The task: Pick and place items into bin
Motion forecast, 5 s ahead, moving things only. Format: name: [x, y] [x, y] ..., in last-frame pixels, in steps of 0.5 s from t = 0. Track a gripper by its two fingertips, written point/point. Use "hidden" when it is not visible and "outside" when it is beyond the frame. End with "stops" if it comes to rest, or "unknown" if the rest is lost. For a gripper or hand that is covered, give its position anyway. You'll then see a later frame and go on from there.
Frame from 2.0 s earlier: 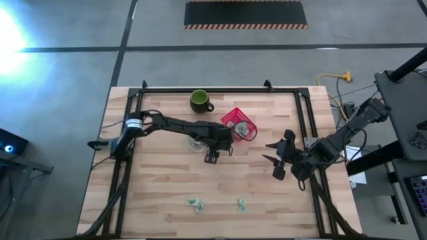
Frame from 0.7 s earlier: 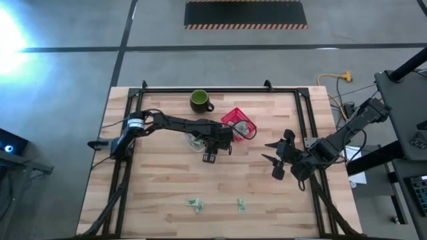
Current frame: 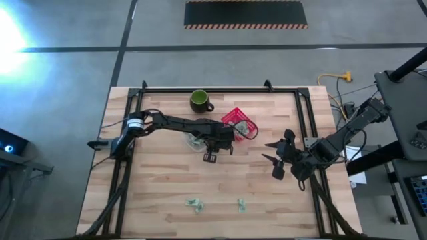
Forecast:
green wrapped candy: [193, 202] [193, 202] [193, 202] [193, 202] [193, 202] [193, 202] [193, 202] [193, 202] [193, 200] [194, 188] [196, 177]
robot's left gripper: [216, 147]/[216, 147] [218, 145]/[218, 145] [206, 142]/[206, 142] [197, 140]/[197, 141] [189, 140]/[188, 146] [187, 171]/[185, 177] [189, 192]/[187, 198] [191, 194]/[189, 200] [191, 198]/[189, 204] [190, 200]/[189, 202] [194, 185]/[194, 185]
robot's right gripper: [262, 154]/[265, 146] [262, 154]/[265, 146] [262, 154]/[265, 146] [262, 153]/[265, 145] [261, 155]/[263, 147] [251, 181]/[250, 171] stops

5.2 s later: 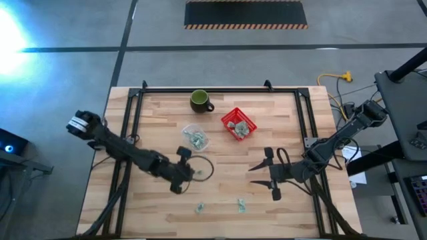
green wrapped candy: [196, 173] [196, 149] [196, 140] stops
robot's left gripper: [195, 171]/[195, 172] [195, 139]/[195, 139] [192, 134]/[192, 136] [188, 135]/[188, 140] [181, 148]/[182, 153] [181, 153]/[181, 159] stops
robot's right gripper: [250, 181]/[249, 171] [250, 181]/[249, 171] [250, 181]/[249, 171] [246, 194]/[244, 185] [237, 208]/[236, 200] [239, 205]/[238, 197] [241, 204]/[241, 195] [240, 207]/[241, 199] [242, 206]/[242, 202] [243, 204]/[243, 204] [239, 197]/[239, 197]

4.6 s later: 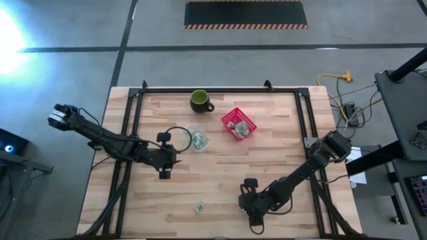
green wrapped candy: [244, 206] hidden hidden hidden hidden hidden [241, 131] stops
robot's left gripper: [181, 153]/[181, 159] [181, 153]/[181, 159] [181, 153]/[181, 159] [181, 153]/[181, 159] [183, 154]/[183, 160] [185, 156]/[185, 162] [194, 181]/[192, 186] [197, 193]/[193, 199] [194, 205]/[190, 211] [199, 211]/[194, 215] [200, 209]/[196, 214]
robot's right gripper: [242, 204]/[242, 204] [238, 192]/[238, 192] [235, 156]/[235, 156] [240, 132]/[240, 132] [245, 127]/[245, 127] [244, 127]/[247, 123] [241, 137]/[243, 132] [245, 147]/[247, 142] [248, 152]/[249, 148] stops

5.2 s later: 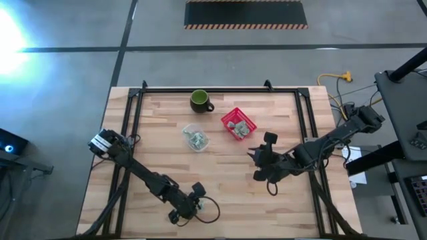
green wrapped candy: [199, 208] [199, 207] hidden hidden hidden [199, 139] stops
robot's left gripper: [201, 209]/[197, 213] [200, 208]/[199, 210] [200, 193]/[199, 193] [203, 153]/[203, 153] [202, 136]/[202, 137] [196, 130]/[195, 133] [199, 126]/[200, 130] [196, 98]/[197, 103] [183, 109]/[184, 114] [179, 124]/[179, 129] [175, 136]/[175, 140]
robot's right gripper: [248, 152]/[249, 149] [248, 152]/[249, 149] [248, 152]/[249, 149] [248, 152]/[249, 149] [249, 152]/[249, 149] [249, 152]/[249, 149] [247, 151]/[247, 148] [248, 137]/[249, 134] [265, 136]/[265, 132] [276, 138]/[276, 135] [282, 140]/[282, 137]

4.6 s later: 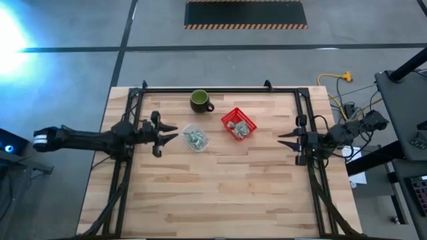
robot's left gripper: [177, 127]/[177, 132] [175, 137]/[175, 142] [168, 137]/[168, 142] [166, 136]/[166, 141] [167, 137]/[167, 142] [168, 140]/[168, 145] [168, 140]/[168, 145] [170, 141]/[170, 146] [171, 142]/[171, 147] stops
robot's right gripper: [277, 141]/[277, 137] [286, 138]/[285, 135] [288, 151]/[287, 147] [282, 150]/[281, 147] [276, 143]/[275, 140] [271, 145]/[271, 142] stops

